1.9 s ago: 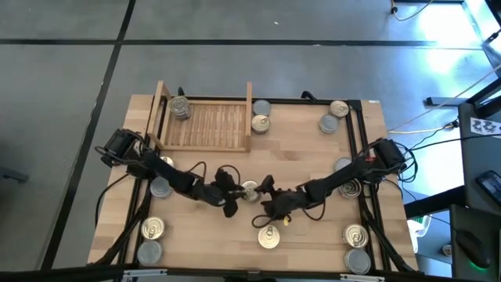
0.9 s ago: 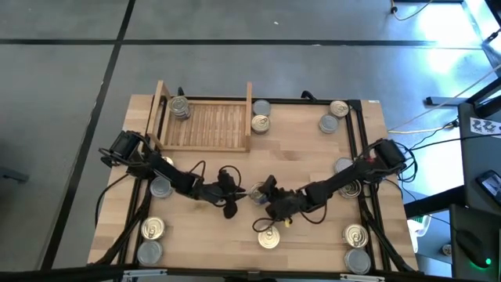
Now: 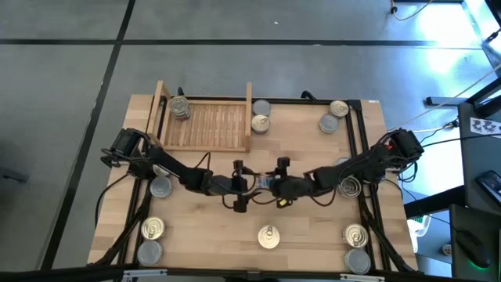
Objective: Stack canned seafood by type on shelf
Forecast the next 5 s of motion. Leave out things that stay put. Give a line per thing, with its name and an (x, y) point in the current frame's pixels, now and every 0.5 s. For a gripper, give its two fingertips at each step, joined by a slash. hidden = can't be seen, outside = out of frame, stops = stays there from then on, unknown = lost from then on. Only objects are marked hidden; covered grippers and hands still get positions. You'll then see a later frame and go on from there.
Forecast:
blue-label seafood can: (264, 183) (261, 185) (246, 175) (218, 157) (185, 132) (179, 132) (178, 130) stops
robot's left gripper: (260, 176)/(261, 192) (261, 179)/(262, 188) (252, 174)/(253, 184) (211, 153)/(215, 161) (185, 133)/(191, 139) (181, 128)/(187, 134) (174, 125)/(180, 131) (175, 128)/(182, 138) (178, 128)/(184, 139) (185, 128)/(191, 138) (175, 125)/(180, 136)
robot's right gripper: (265, 184)/(265, 174) (260, 187)/(260, 177) (278, 195)/(276, 174) (285, 194)/(285, 174) stops

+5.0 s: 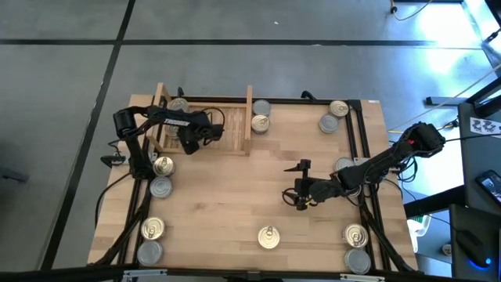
pink-label seafood can: (164, 167) (164, 167) (164, 167) (164, 167) (172, 168) (206, 178) (245, 188) (250, 189) (251, 188) (256, 186) (261, 185)
robot's left gripper: (175, 125)/(180, 136) (186, 149)/(193, 160) (161, 162)/(167, 173) (162, 160)/(165, 172) (176, 163)/(178, 175) (215, 173)/(216, 185) (254, 179)/(254, 192) (247, 187)/(247, 200) (245, 184)/(244, 198) (249, 185)/(247, 198) (254, 182)/(253, 195)
robot's right gripper: (282, 192)/(284, 171) (282, 192)/(284, 171) (282, 192)/(284, 171) (281, 192)/(283, 171) (281, 192)/(283, 171) (281, 192)/(283, 171) (280, 192)/(282, 171) (277, 200)/(276, 178) (266, 209)/(262, 188) (263, 206)/(258, 186) (268, 195)/(262, 179)

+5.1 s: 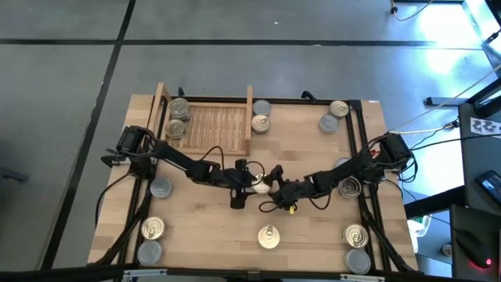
pink-label seafood can: (261, 185) (262, 184) (264, 185) (267, 184) (265, 182) (263, 182) (247, 174) (201, 151) (177, 134) (175, 127) (174, 126)
robot's left gripper: (254, 181)/(253, 193) (254, 178)/(254, 191) (252, 180)/(252, 192) (252, 177)/(253, 190) (257, 175)/(258, 189) (262, 177)/(263, 187) (254, 175)/(255, 185) (206, 157)/(210, 166) (177, 129)/(184, 136) (172, 123)/(179, 129) (171, 123)/(177, 130)
robot's right gripper: (269, 194)/(262, 178) (269, 185)/(263, 172) (266, 186)/(263, 178) (272, 183)/(271, 174) (267, 184)/(268, 174) (265, 186)/(266, 175) (273, 195)/(272, 178) (280, 190)/(280, 173) stops

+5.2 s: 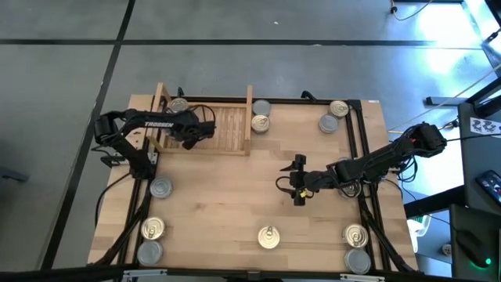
robot's left gripper: (170, 124)/(176, 131) (170, 124)/(176, 131) (171, 123)/(177, 129) (169, 122)/(175, 129) (165, 119)/(175, 130) (168, 120)/(179, 133) (168, 120)/(180, 133) (169, 120)/(180, 134) (189, 125)/(201, 140) (223, 147)/(233, 164) (255, 203)/(256, 224)
robot's right gripper: (279, 188)/(280, 171) (279, 188)/(280, 171) (279, 188)/(280, 171) (279, 188)/(280, 171) (279, 188)/(280, 171) (279, 188)/(280, 171) (280, 188)/(280, 171) (279, 188)/(280, 171) (279, 188)/(280, 171) (281, 199)/(279, 182) (283, 218)/(279, 200)

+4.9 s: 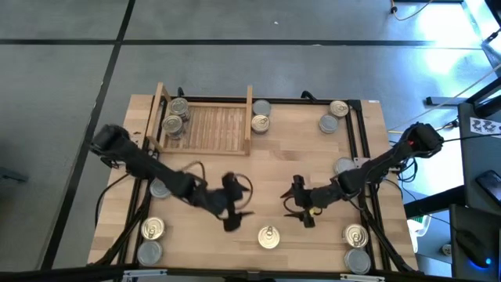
gold pull-tab seafood can: (268, 237) (268, 236) (265, 228) (255, 214) (255, 214) (255, 213) (256, 207) (256, 205) (258, 203) (272, 197) (261, 188)
robot's left gripper: (251, 193)/(253, 215) (265, 220)/(265, 241) (261, 205)/(262, 225) (256, 204)/(257, 219) (258, 211)/(259, 213) (252, 214)/(252, 215) (251, 206)/(251, 206) (251, 205)/(251, 205) (255, 203)/(255, 205) (261, 194)/(259, 209) (265, 189)/(264, 202)
robot's right gripper: (284, 215)/(280, 198) (280, 222)/(276, 205) (279, 220)/(276, 202) (276, 209)/(275, 192) (276, 216)/(273, 198) (268, 228)/(262, 211) (265, 215)/(258, 202) (263, 209)/(256, 201) (263, 211)/(259, 205) (276, 205)/(274, 195) (268, 200)/(267, 190)

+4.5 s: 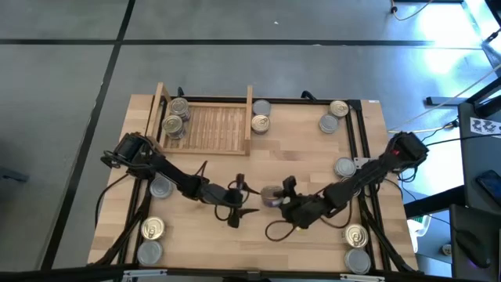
gold pull-tab seafood can: (272, 197) (261, 188) (251, 180) (228, 158) (198, 127) (179, 108) stops
robot's left gripper: (261, 194)/(259, 209) (265, 189)/(264, 202) (258, 182)/(258, 192) (225, 148)/(229, 157) (202, 113)/(208, 120) (199, 107)/(204, 114) (198, 108)/(203, 115) (200, 108)/(204, 116) (200, 108)/(204, 115) (198, 106)/(208, 119) (209, 111)/(220, 125)
robot's right gripper: (276, 205)/(274, 195) (268, 200)/(267, 190) (275, 202)/(273, 183) (284, 199)/(282, 181) (282, 191)/(283, 175) stops

